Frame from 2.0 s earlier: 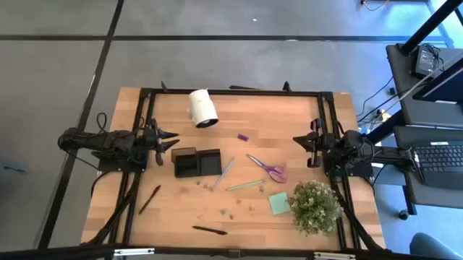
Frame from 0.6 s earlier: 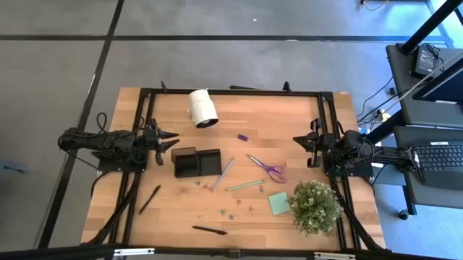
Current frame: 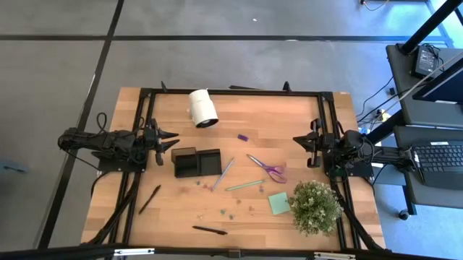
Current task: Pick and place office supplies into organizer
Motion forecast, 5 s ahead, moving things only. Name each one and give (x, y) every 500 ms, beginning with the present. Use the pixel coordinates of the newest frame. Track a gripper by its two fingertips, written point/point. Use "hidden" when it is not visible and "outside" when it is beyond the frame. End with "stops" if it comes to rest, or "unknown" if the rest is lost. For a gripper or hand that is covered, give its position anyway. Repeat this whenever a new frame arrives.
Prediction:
robot's left gripper: (179, 135)/(180, 140) (179, 135)/(180, 140) (179, 135)/(180, 140) (179, 135)/(180, 140) (178, 134)/(180, 139) (178, 134)/(180, 139) (179, 135)/(180, 139) (183, 141)/(183, 149) (191, 139)/(191, 148) (177, 141)/(179, 148) (160, 155)/(164, 161)

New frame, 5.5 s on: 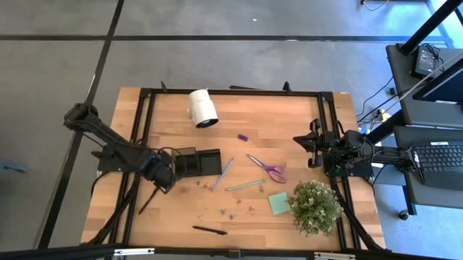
black pen: (150, 199) (150, 199) (150, 199) (150, 199) (149, 199) (160, 198) hidden (185, 148) (187, 151) (187, 154) (187, 155)
robot's left gripper: (154, 175)/(160, 180) (153, 186)/(158, 190) (152, 187)/(158, 192) (155, 190)/(158, 193) (157, 189)/(159, 191) (168, 191)/(168, 192) (187, 165)/(188, 166) (188, 146)/(189, 147) (190, 145)/(191, 147) (189, 149)/(190, 151) (188, 149)/(189, 151)

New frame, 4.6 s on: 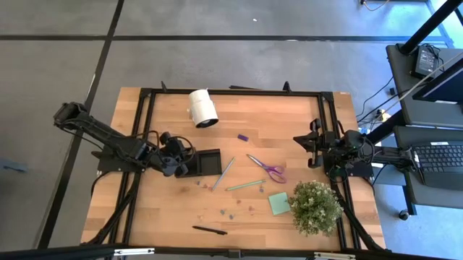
robot's left gripper: (189, 150)/(189, 151) (188, 149)/(189, 151) (191, 148)/(192, 152) (209, 170)/(208, 176) (221, 205)/(218, 212) (223, 222)/(221, 230) (221, 228)/(219, 235) (217, 229)/(216, 236) (216, 226)/(215, 231) (213, 224)/(212, 229) (212, 218)/(211, 223)

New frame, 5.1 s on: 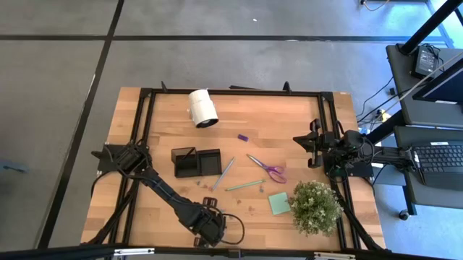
robot's left gripper: (212, 217)/(211, 222) (211, 217)/(211, 219) (211, 218)/(211, 219) (212, 210)/(212, 211) (205, 176)/(205, 177) (189, 148)/(189, 148) (186, 142)/(186, 143) (189, 149)/(189, 149) (188, 151)/(189, 152) (188, 151)/(190, 154) (193, 149)/(194, 153)

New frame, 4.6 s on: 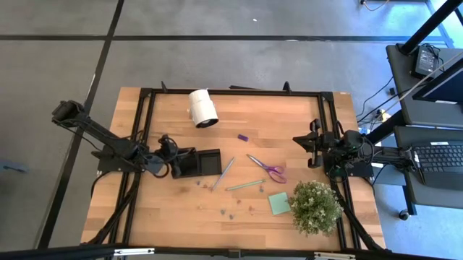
robot's right gripper: (294, 139)/(294, 139) (294, 139)/(294, 139) (294, 139)/(294, 138) (296, 137)/(296, 137) (295, 138)/(295, 137) (278, 145)/(278, 145) (270, 156)/(270, 156) (274, 168)/(276, 163) (278, 176)/(279, 170) stops

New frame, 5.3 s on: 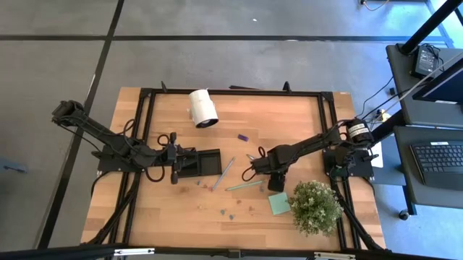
purple-handled scissors: (268, 169) (268, 170) (268, 170) (264, 165) (256, 156) (245, 145) (242, 144) (242, 145) stops
robot's left gripper: (197, 154)/(198, 160) (197, 154)/(198, 160) (197, 154)/(198, 160) (197, 154)/(198, 160) (204, 154)/(204, 159) (220, 143)/(220, 148) (232, 142)/(231, 146) (234, 136)/(233, 140) (235, 137)/(233, 140) stops
robot's right gripper: (277, 177)/(278, 171) (276, 174)/(277, 171) (276, 174)/(277, 171) (275, 171)/(275, 168) (260, 161)/(261, 158) (254, 156)/(256, 153) (254, 157)/(255, 154) stops

